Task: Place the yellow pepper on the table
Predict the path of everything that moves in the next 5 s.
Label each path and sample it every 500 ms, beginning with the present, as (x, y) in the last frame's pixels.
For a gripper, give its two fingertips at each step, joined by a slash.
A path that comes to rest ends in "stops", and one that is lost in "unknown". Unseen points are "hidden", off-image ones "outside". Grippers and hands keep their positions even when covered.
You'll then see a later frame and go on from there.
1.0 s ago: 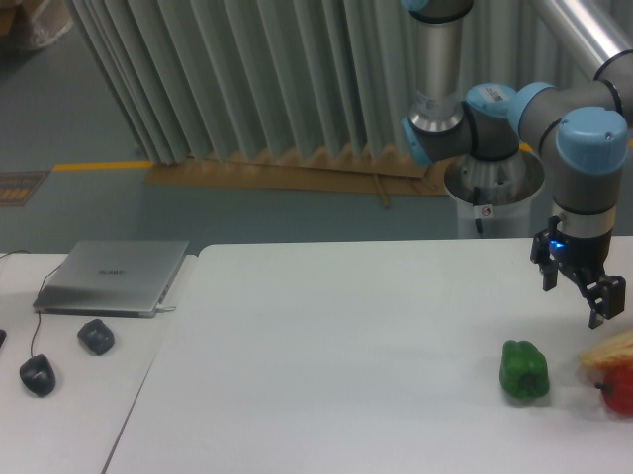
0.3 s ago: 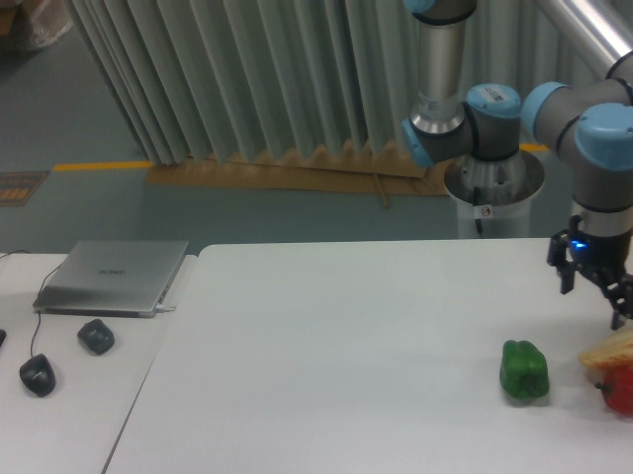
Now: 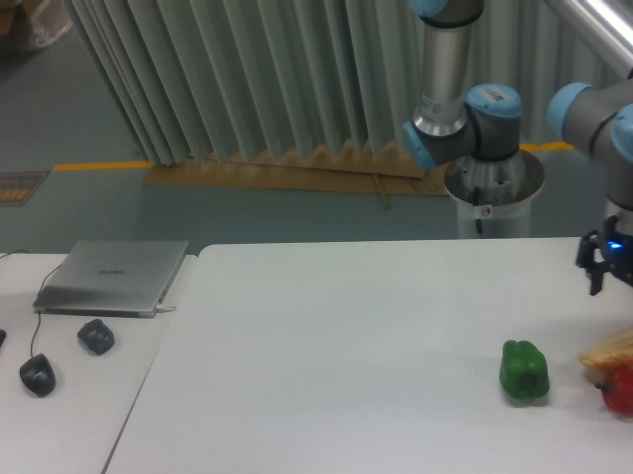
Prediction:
gripper: outside/(596, 297) outside outside outside outside outside outside outside outside outside outside

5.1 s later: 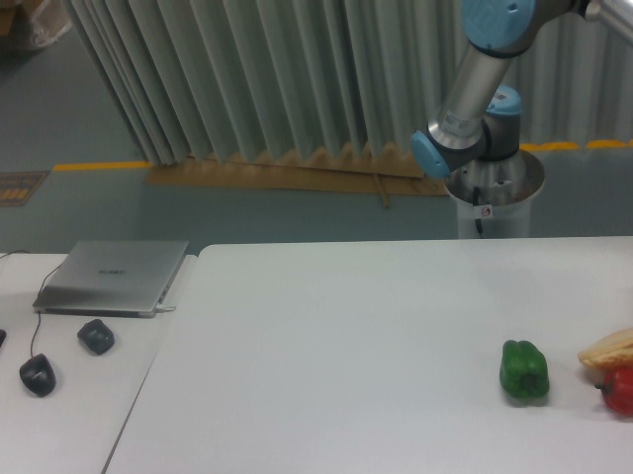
yellow bell pepper: hidden hidden hidden hidden (599, 320) (584, 345) (590, 351) (592, 355) (576, 377) stops
red bell pepper: (623, 390) (623, 390) (623, 390) (623, 390) (623, 390) (623, 390) (623, 390) (623, 390) (629, 403) stops
gripper: outside outside outside outside (604, 327)/(593, 303) (592, 351)/(577, 328) (600, 355)/(584, 332) (604, 362)/(580, 329) (607, 364)/(576, 322) (596, 353)/(561, 312) (583, 298)/(552, 259)

